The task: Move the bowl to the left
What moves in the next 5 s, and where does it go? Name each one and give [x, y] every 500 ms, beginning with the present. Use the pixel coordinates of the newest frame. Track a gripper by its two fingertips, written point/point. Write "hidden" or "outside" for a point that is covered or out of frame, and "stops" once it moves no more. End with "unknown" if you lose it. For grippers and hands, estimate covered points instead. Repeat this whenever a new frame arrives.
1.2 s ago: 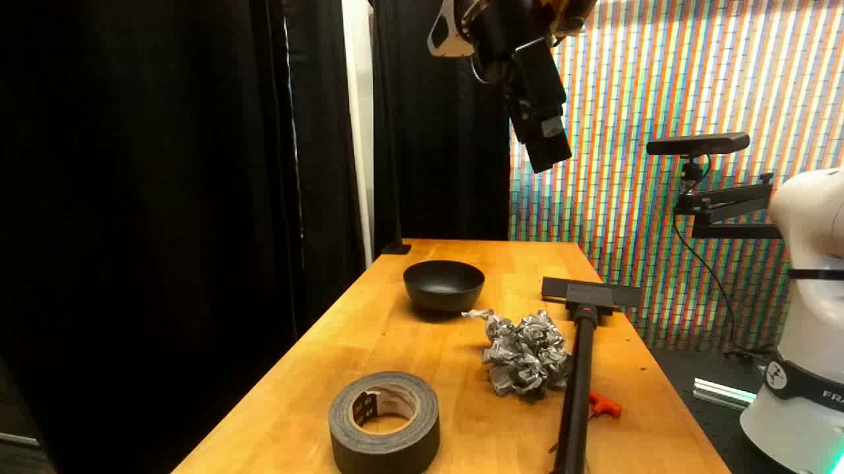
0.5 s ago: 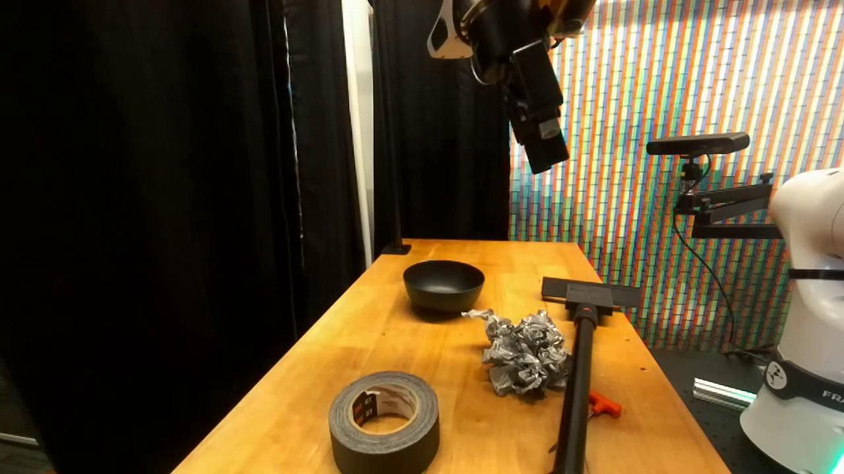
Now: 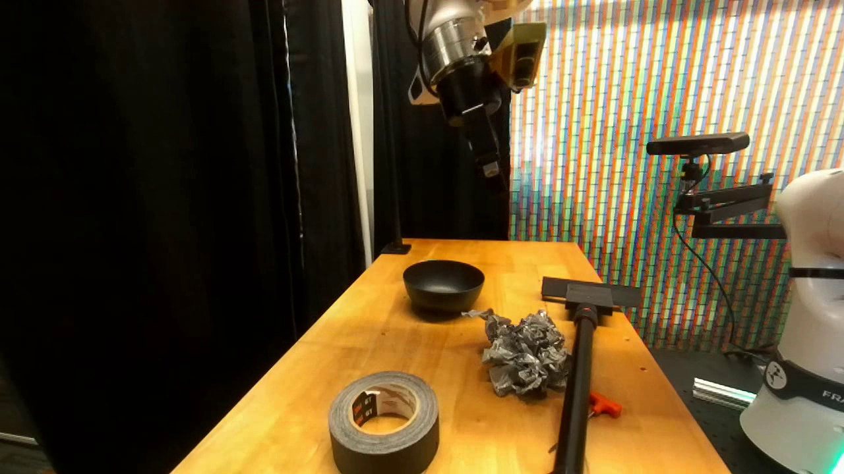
black bowl: [443, 287] [443, 287] [443, 287] [443, 287] [443, 287] [443, 287] [444, 288] [452, 292] [446, 304] [439, 311] [429, 323]
gripper: [500, 198]/[500, 196] [459, 215]/[450, 216] [449, 228]/[436, 230] [455, 252]/[441, 258] [454, 277]/[439, 286] [456, 289]/[439, 295] [458, 299]/[441, 305] [452, 311]/[443, 315] [436, 311]/[435, 312] [433, 314]/[432, 315] [427, 327]/[427, 328]

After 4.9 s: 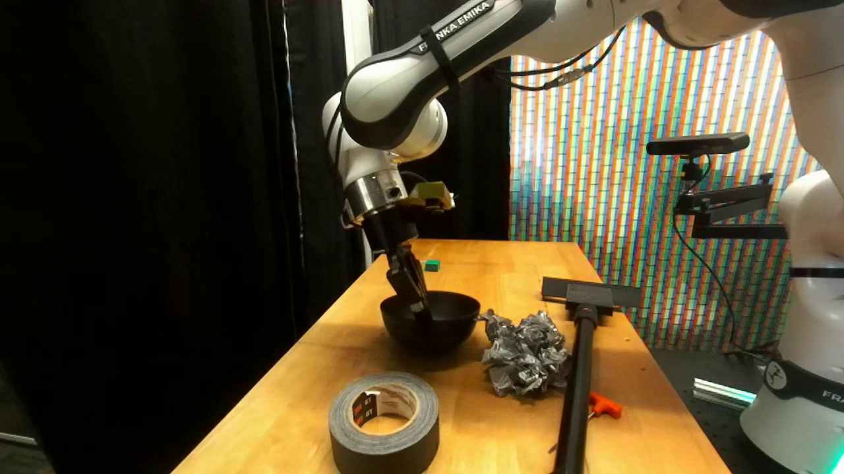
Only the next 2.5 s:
gripper: [428, 324]/[427, 325] [427, 340]/[427, 341] [424, 347]/[424, 351] stops

